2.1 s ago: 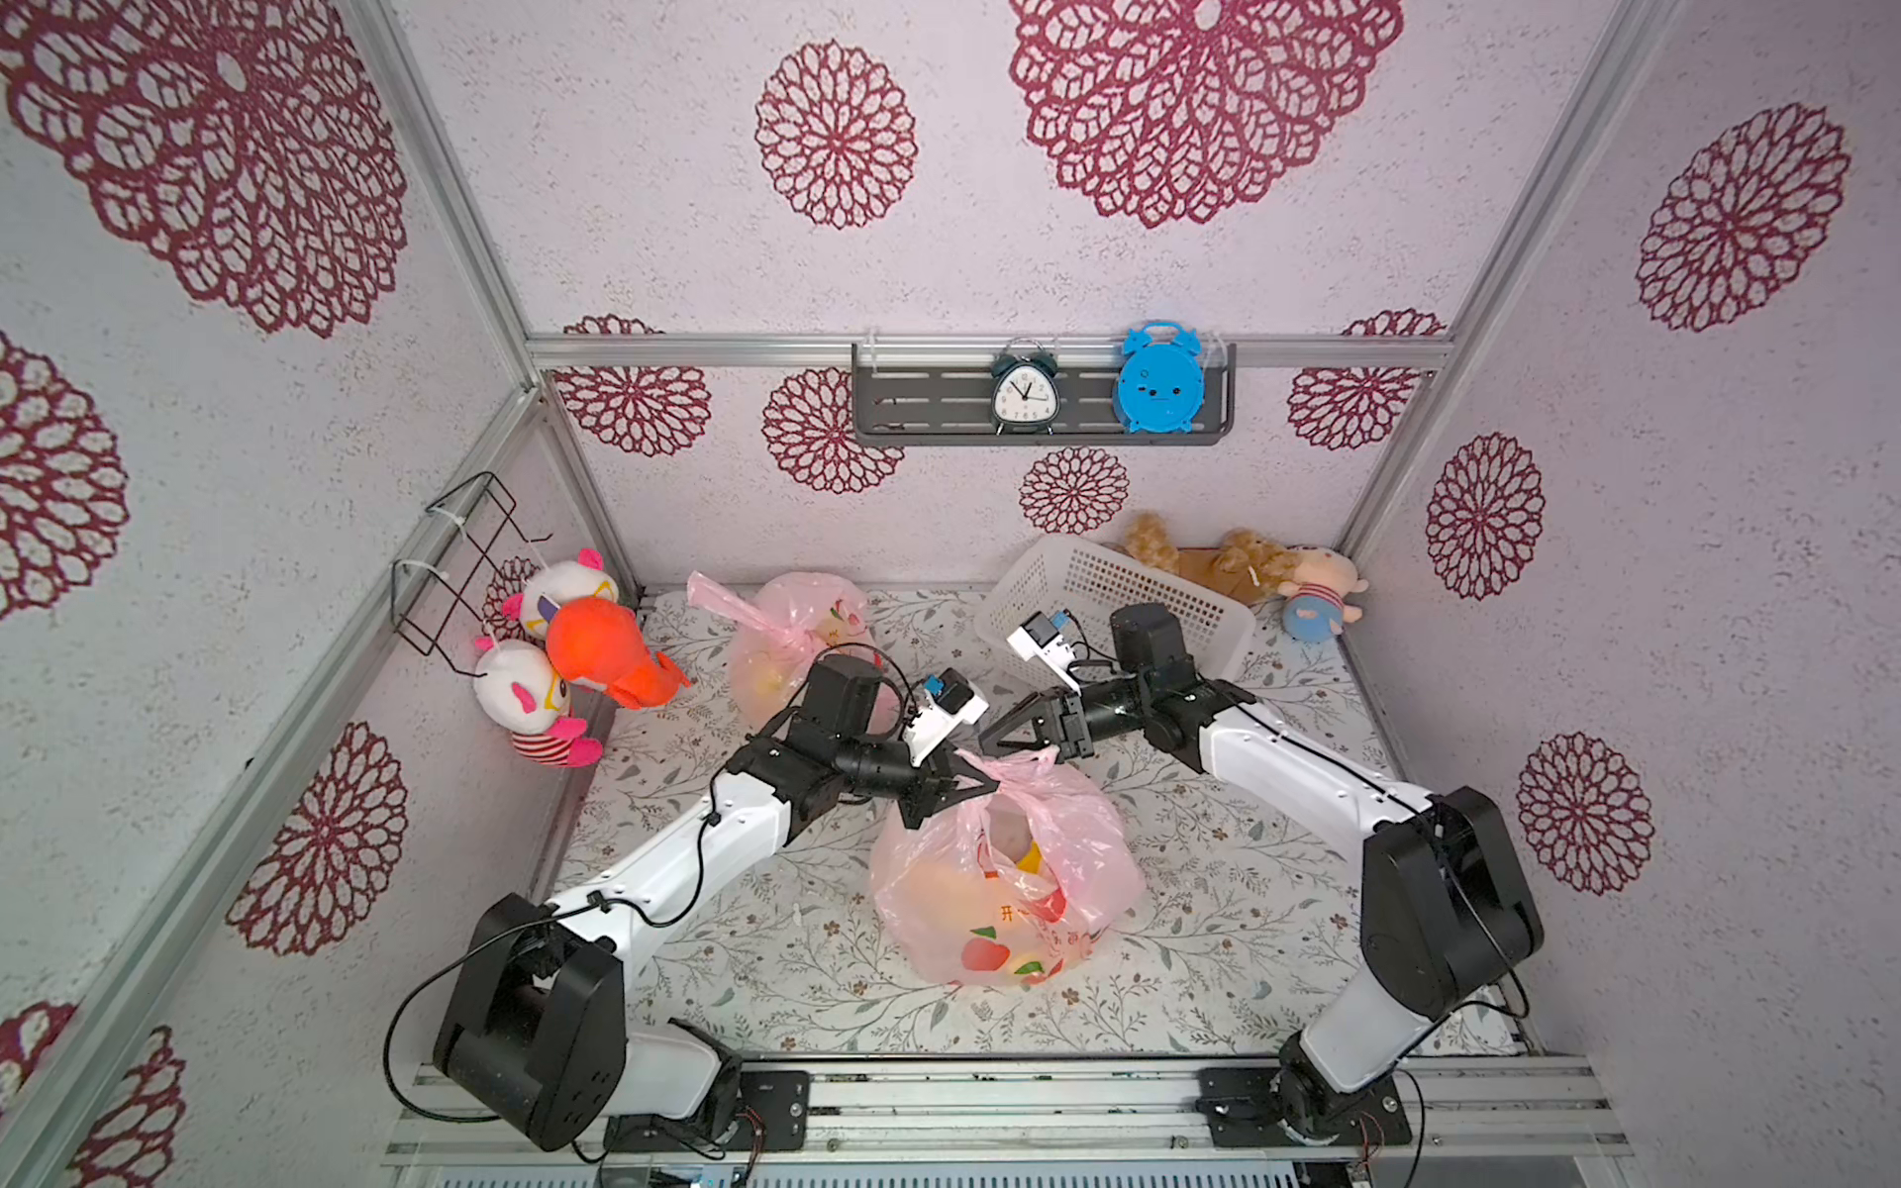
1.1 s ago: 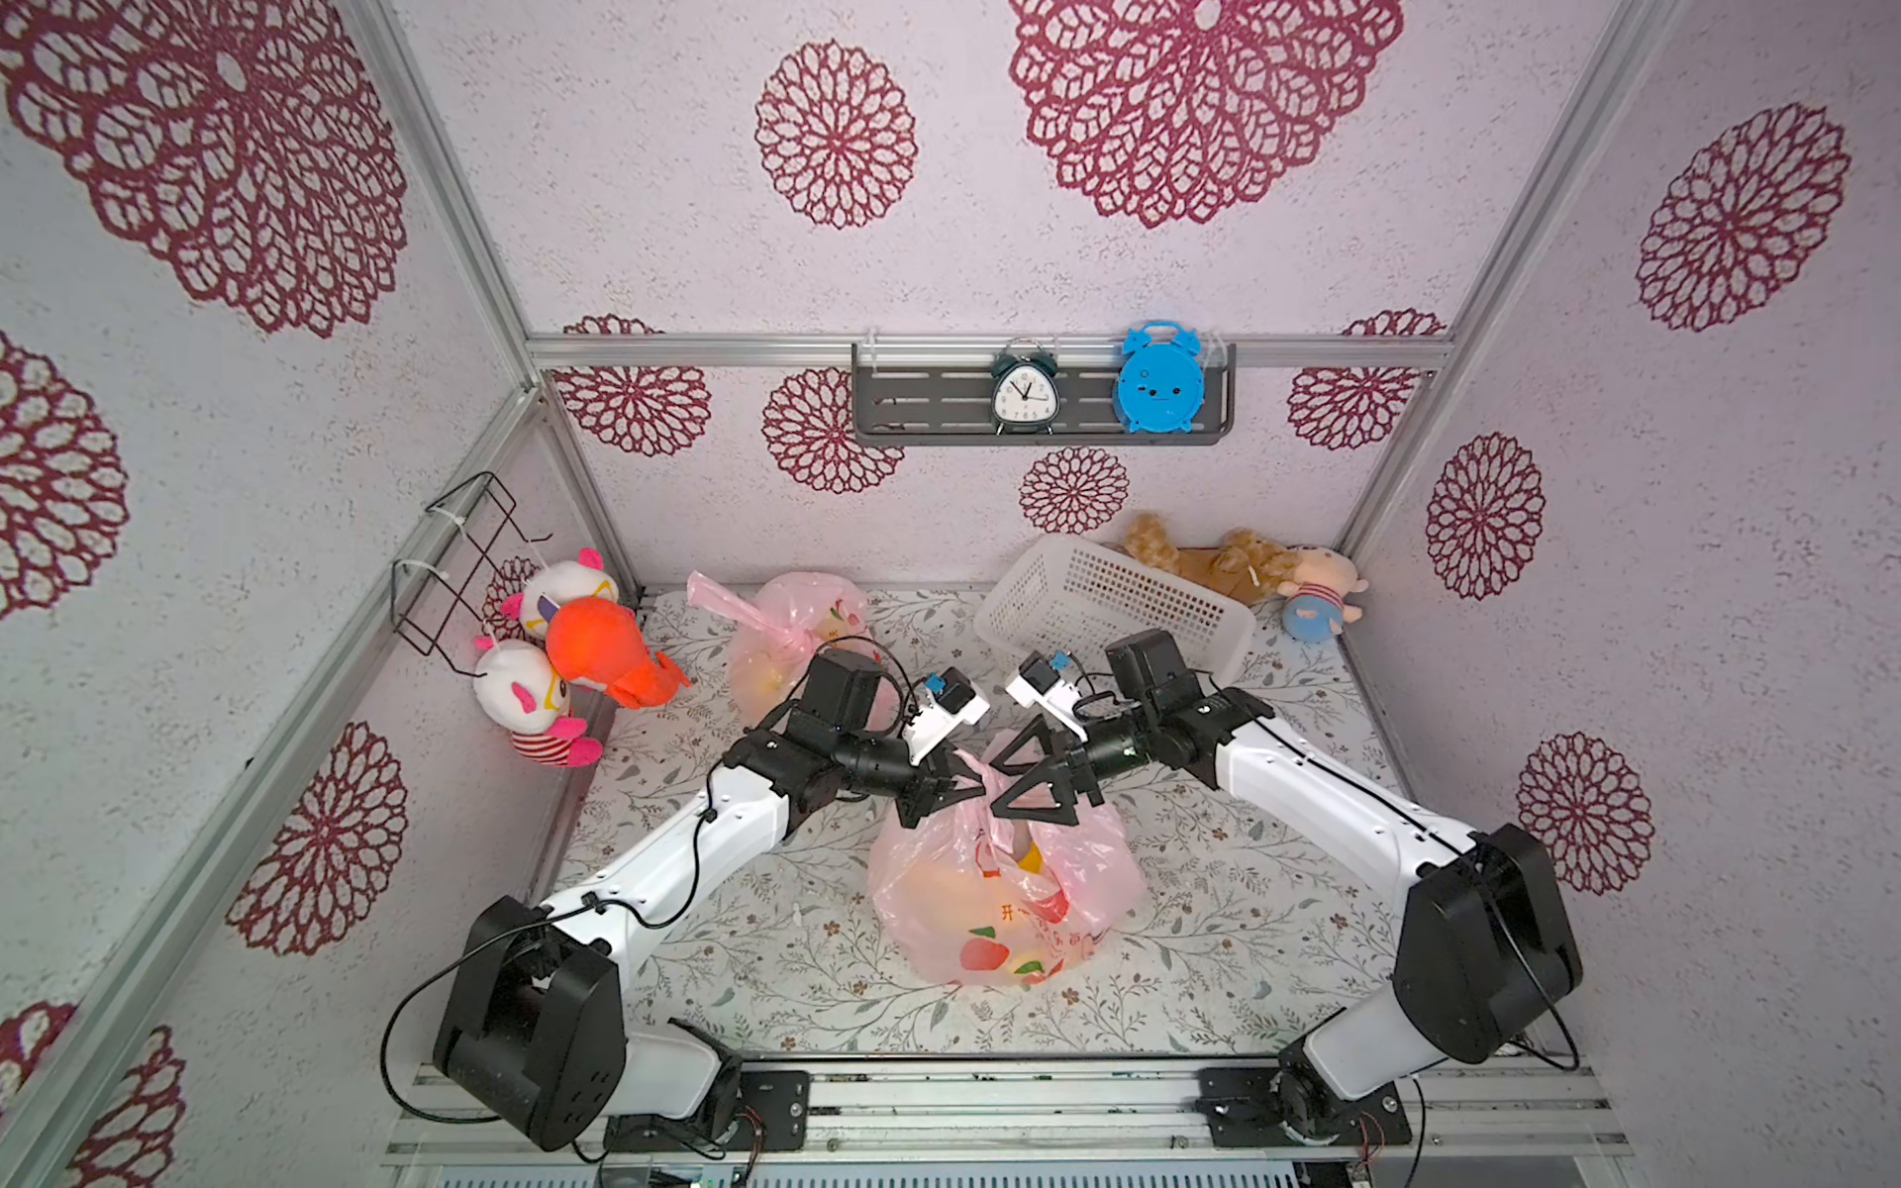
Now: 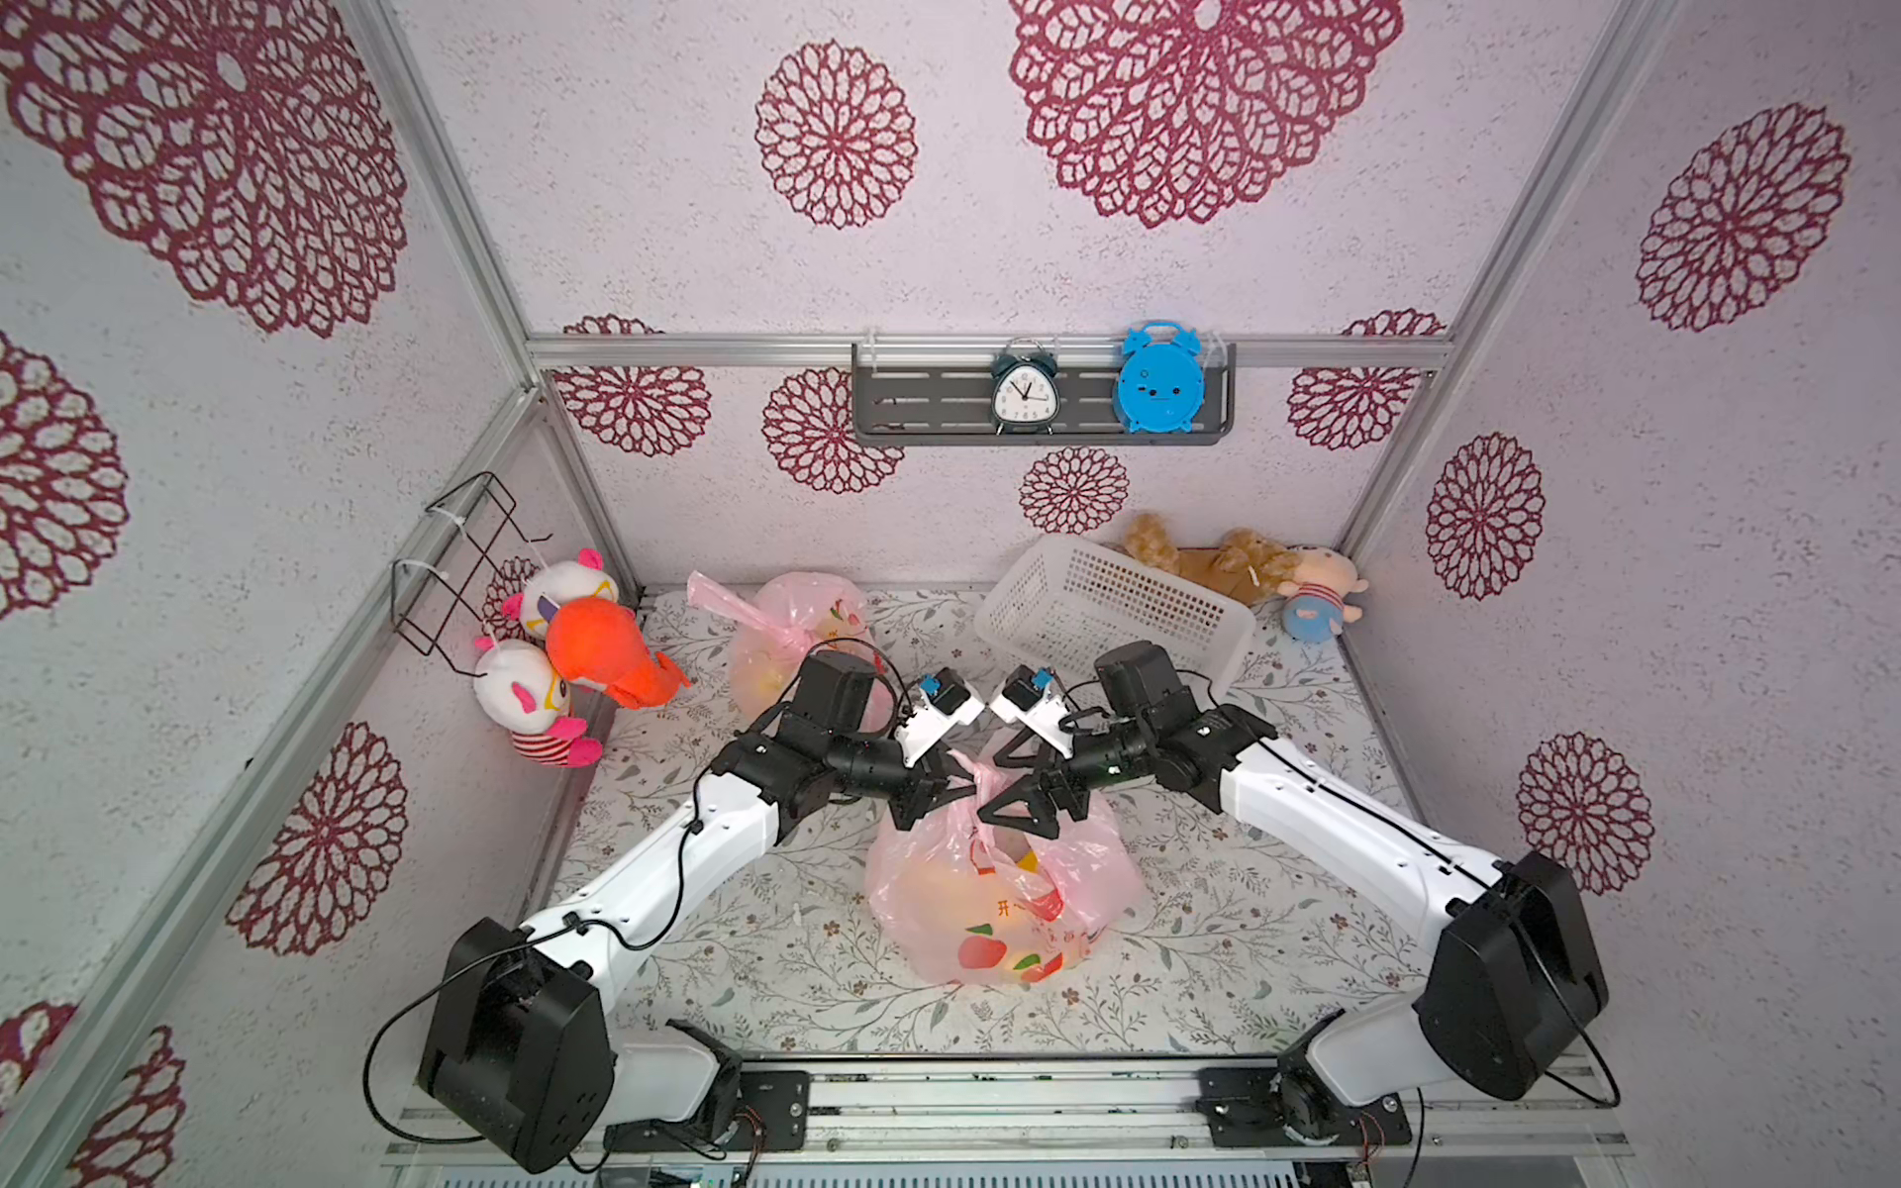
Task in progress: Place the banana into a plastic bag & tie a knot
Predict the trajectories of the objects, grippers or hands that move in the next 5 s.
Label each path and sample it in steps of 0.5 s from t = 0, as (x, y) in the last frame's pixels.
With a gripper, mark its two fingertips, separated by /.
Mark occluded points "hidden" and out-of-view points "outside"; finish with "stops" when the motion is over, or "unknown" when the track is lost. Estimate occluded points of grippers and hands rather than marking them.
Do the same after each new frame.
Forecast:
robot's left gripper: (986, 783)/(987, 785) (985, 782)/(986, 784) (982, 778)/(983, 780) (932, 732)/(966, 769) (915, 675)/(954, 689) (985, 740)/(1009, 760) (983, 734)/(1009, 761) (989, 747)/(999, 759) (989, 762)/(990, 764) (974, 755)/(976, 756) (965, 748)/(967, 749)
robot's right gripper: (980, 816)/(995, 764) (976, 818)/(988, 780) (982, 793)/(983, 792) (990, 781)/(991, 779) (997, 779)/(997, 777) (997, 752)/(998, 750) (990, 736)/(990, 733) (983, 741)/(983, 739) (978, 748)/(978, 746) (977, 770)/(986, 741) (1009, 780)/(1031, 746)

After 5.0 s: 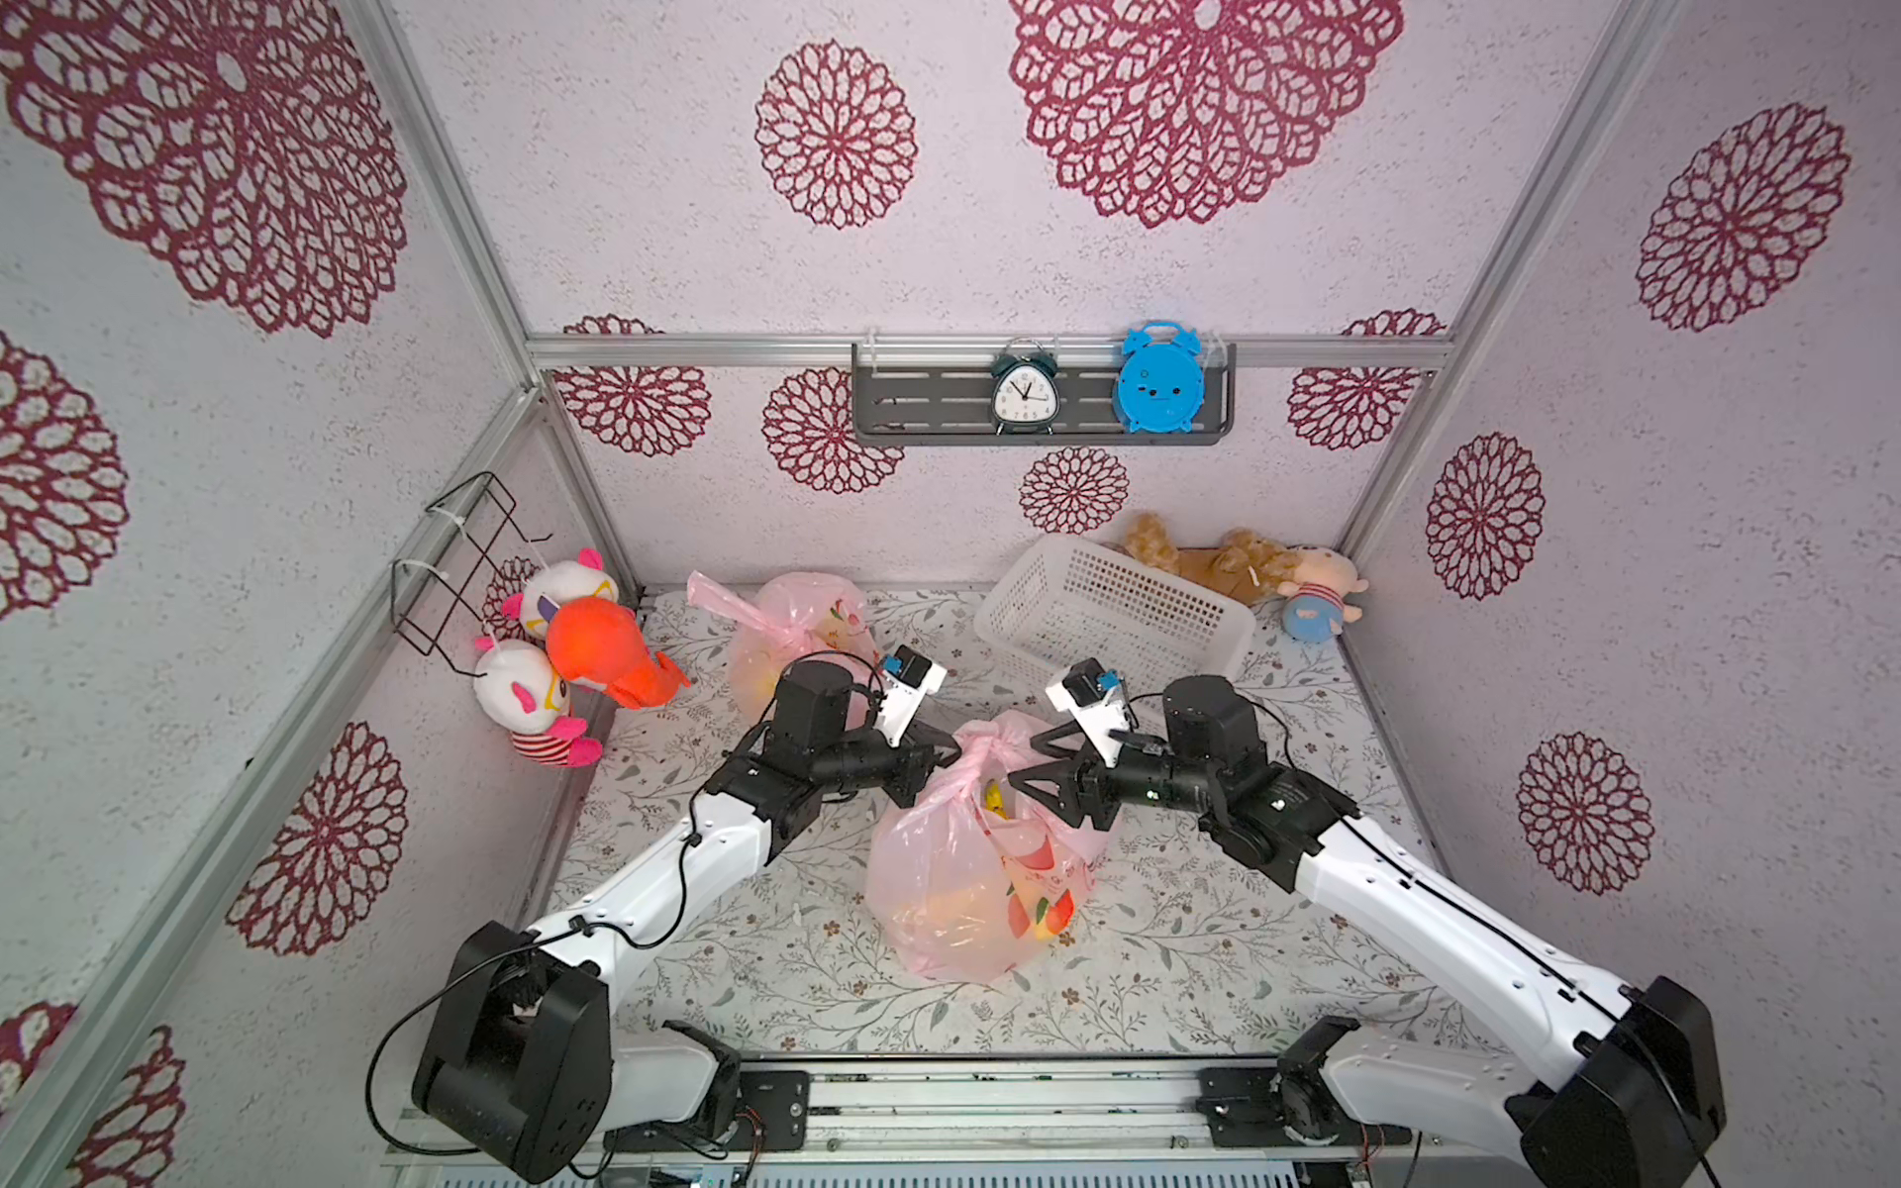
pink plastic bag: (980, 855) (974, 846) (977, 846) (977, 846) (978, 838) (979, 830) (984, 824) (992, 820) (1009, 815) stops
yellow banana: (962, 876) (965, 882) (968, 888) (968, 888) (976, 879) (984, 870) (987, 866) (983, 870) (1008, 865) (1002, 863) (989, 861)
robot's left gripper: (965, 748)/(967, 749) (960, 742)/(962, 743) (957, 741)/(959, 742) (956, 744)/(958, 745) (955, 743)/(957, 744) (925, 713)/(928, 714) (936, 701)/(938, 702) (965, 724)/(966, 725) (960, 710)/(961, 710) (972, 701)/(988, 706) (921, 687)/(953, 694)
robot's right gripper: (1009, 780)/(1031, 746) (979, 827)/(995, 808) (954, 809)/(971, 793) (955, 798)/(968, 787) (964, 797)/(966, 796) (1027, 808)/(1029, 807) (1058, 805)/(1059, 804) (1073, 770)/(1075, 770) (1091, 780)/(1093, 780) stops

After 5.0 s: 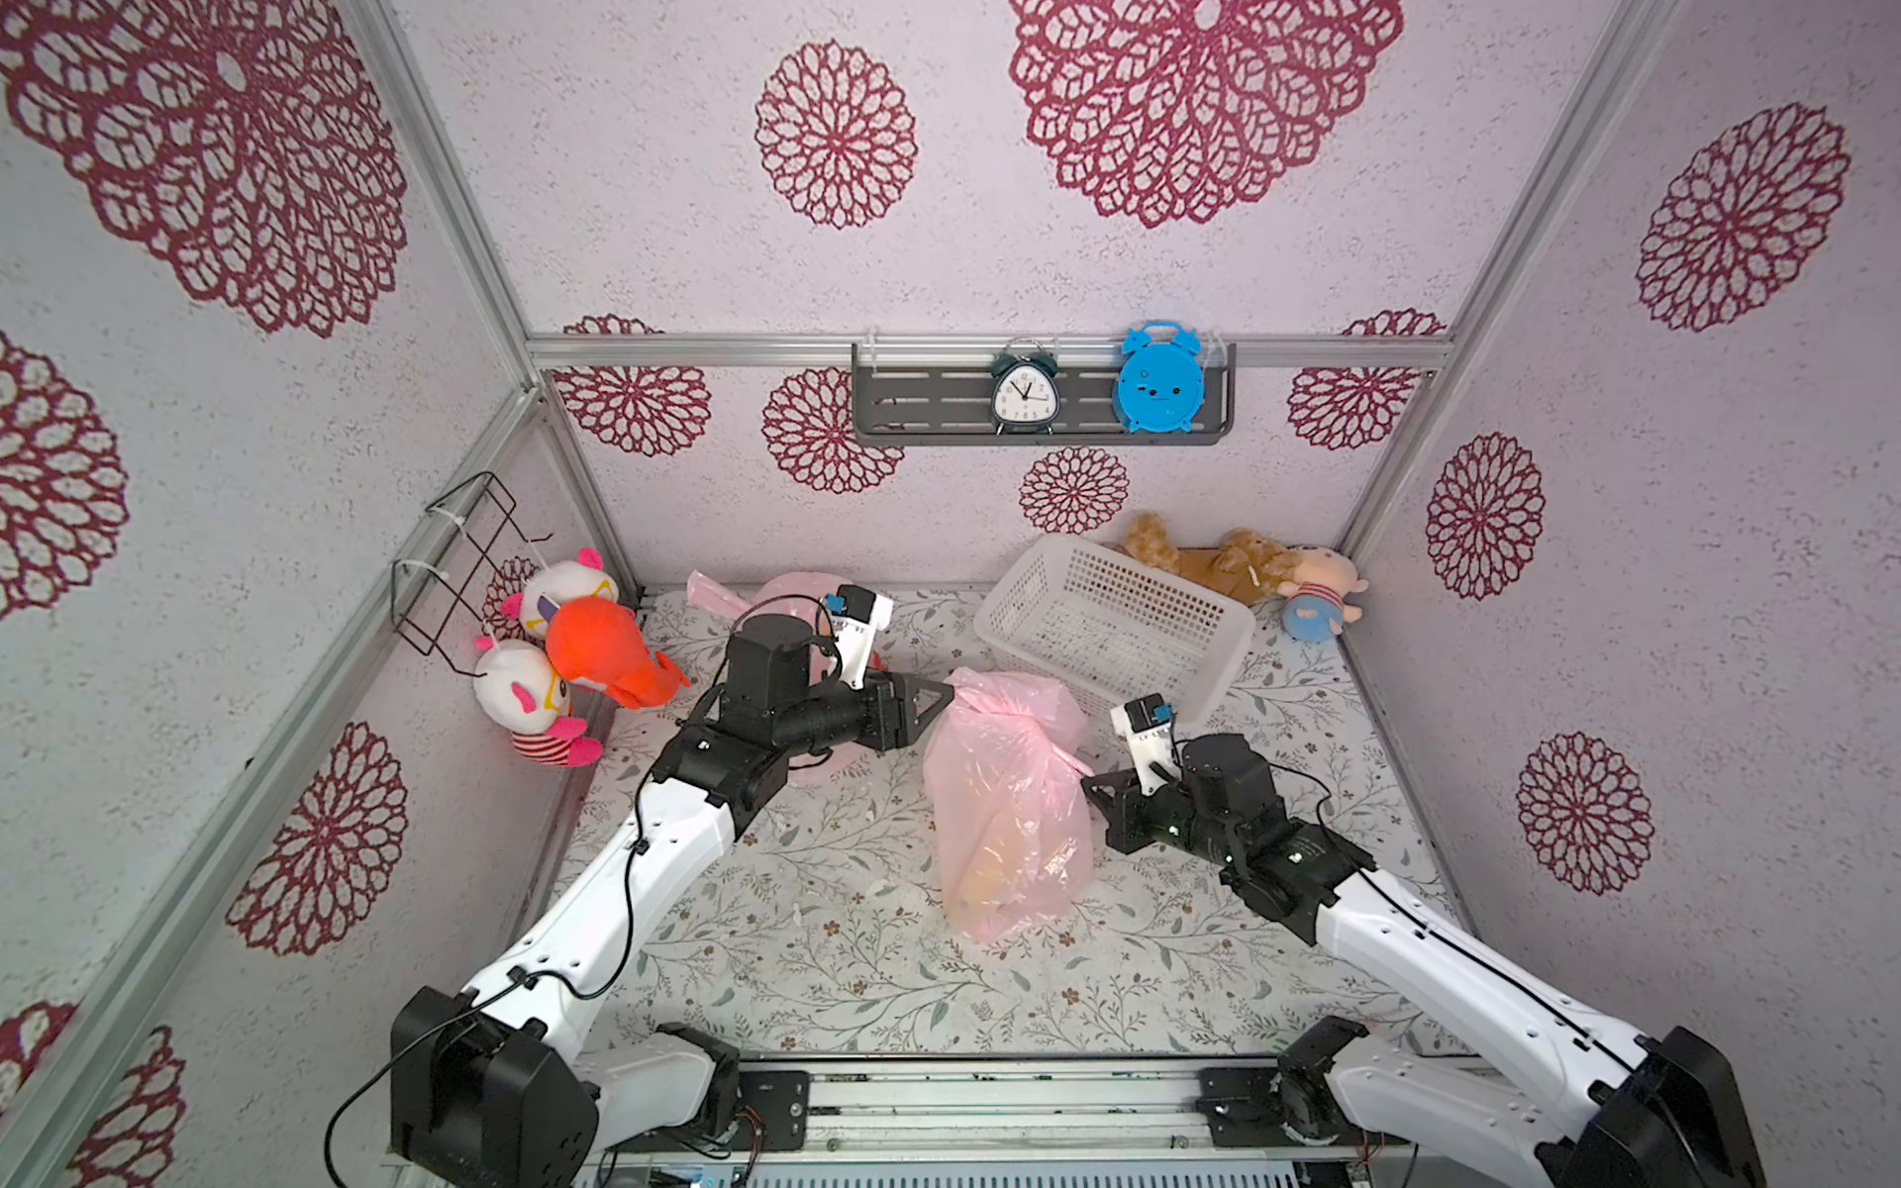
pink plastic bag: (1007, 805) (1007, 808) (1007, 808) (1007, 808) (1007, 808) (1008, 806) (1011, 802) (1021, 797) (1020, 780) (1015, 756) (1022, 748)
yellow banana: (989, 861) (989, 861) (989, 861) (989, 861) (989, 861) (989, 861) (991, 857) (1006, 854) (1020, 836) (1026, 811) (1030, 800)
robot's left gripper: (921, 687)/(953, 694) (941, 700)/(980, 706) (943, 695)/(977, 698) (928, 687)/(968, 703) (942, 697)/(981, 715) (953, 702)/(984, 717) (975, 697)/(977, 698) (970, 697)/(972, 698) (959, 672)/(961, 672) (939, 663)/(941, 663) (898, 637)/(900, 638)
robot's right gripper: (1083, 785)/(1085, 785) (1081, 787)/(1082, 786) (1080, 788)/(1081, 787) (1079, 789)/(1080, 788) (1077, 790)/(1079, 790) (1077, 790)/(1078, 790) (1079, 792)/(1081, 791) (1114, 770)/(1115, 769) (1107, 745)/(1109, 745) (1104, 736)/(1106, 736) (1151, 721)/(1153, 721)

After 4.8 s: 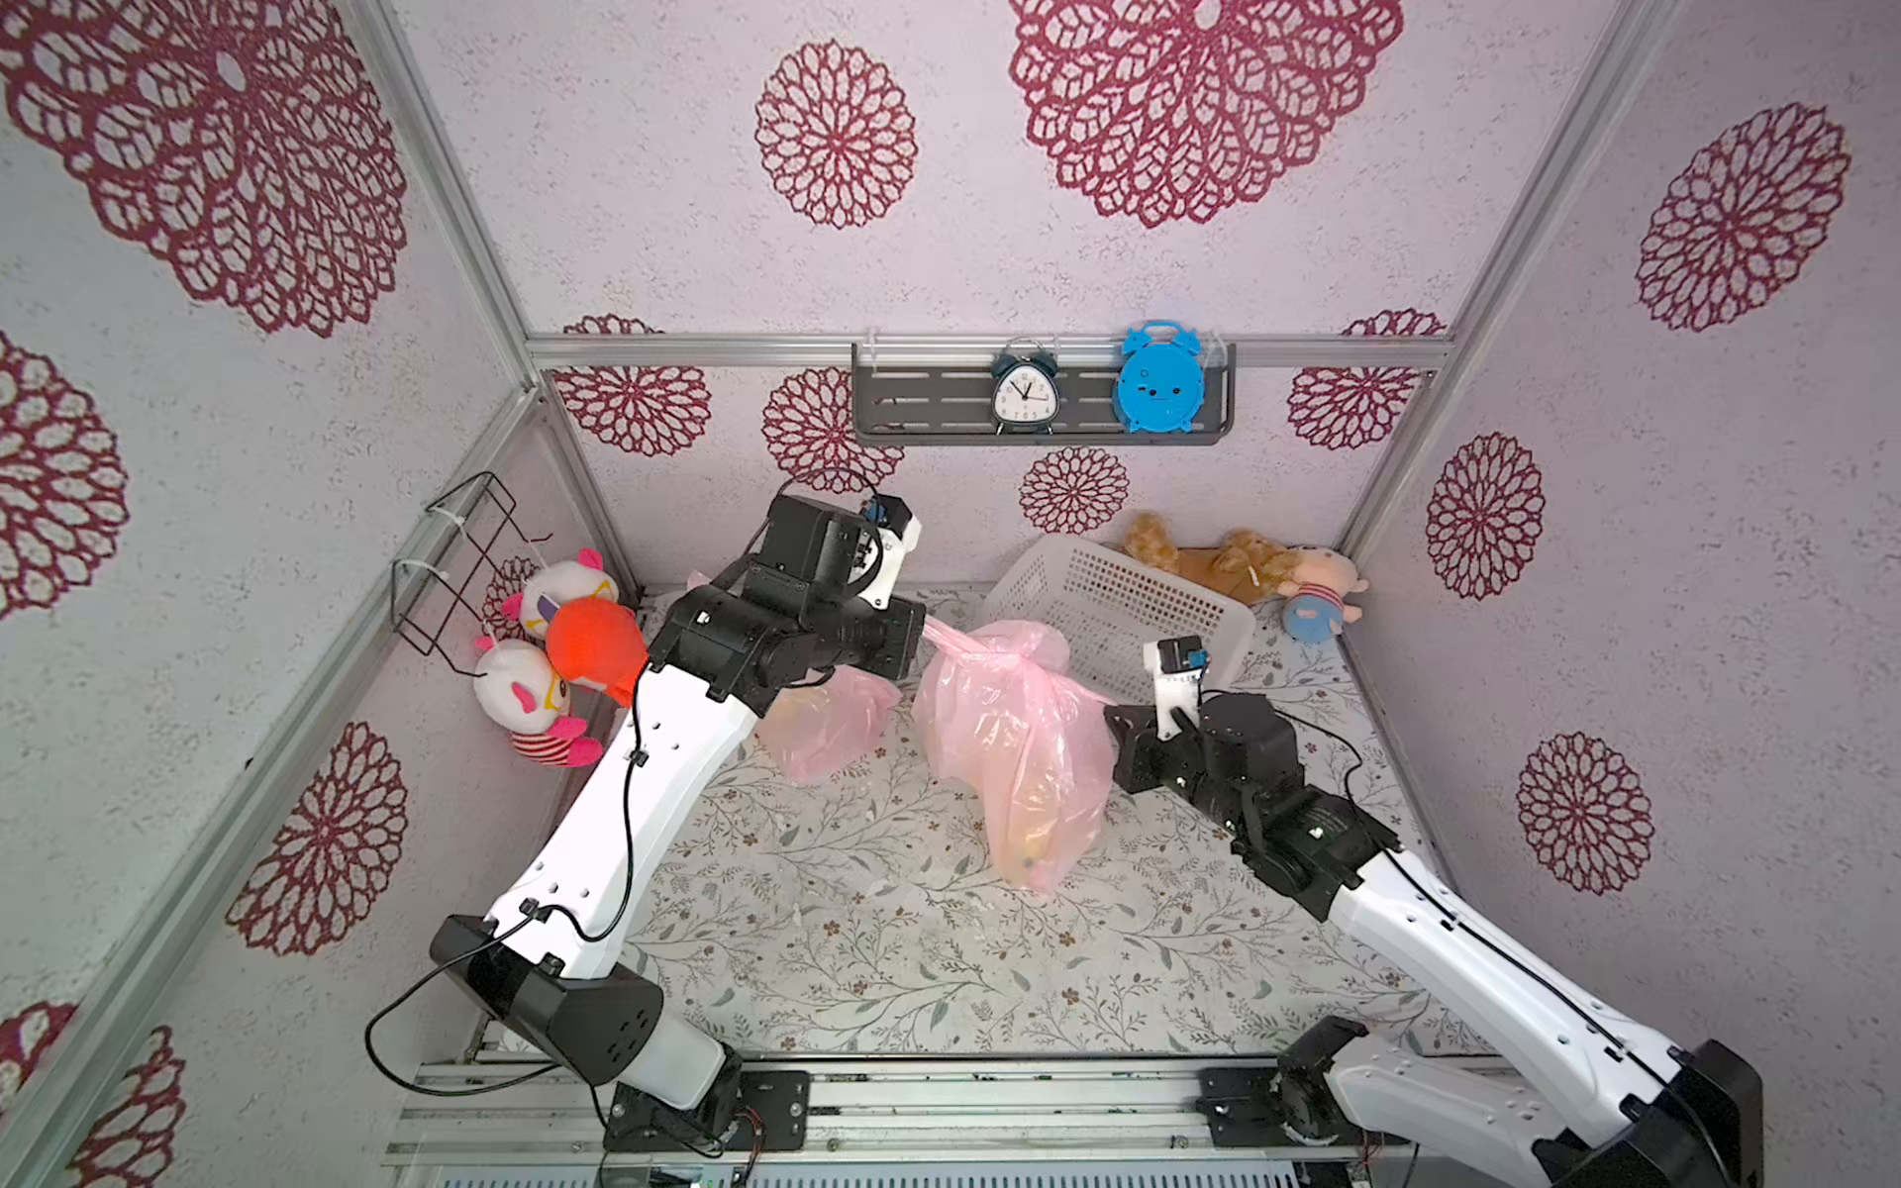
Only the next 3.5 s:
robot's left gripper: (910, 624)/(912, 625) (887, 654)/(890, 654) (884, 667)/(886, 667) (769, 661)/(829, 647) (690, 707)/(770, 683) (681, 759)/(758, 747) (671, 738)/(746, 723) (653, 746)/(726, 728)
robot's right gripper: (1111, 714)/(1113, 714) (1149, 749)/(1151, 749) (1141, 749)/(1142, 749) (1166, 738)/(1210, 744) (1235, 734)/(1318, 746) (1278, 772)/(1357, 798) (1248, 765)/(1323, 783) (1221, 743)/(1296, 751)

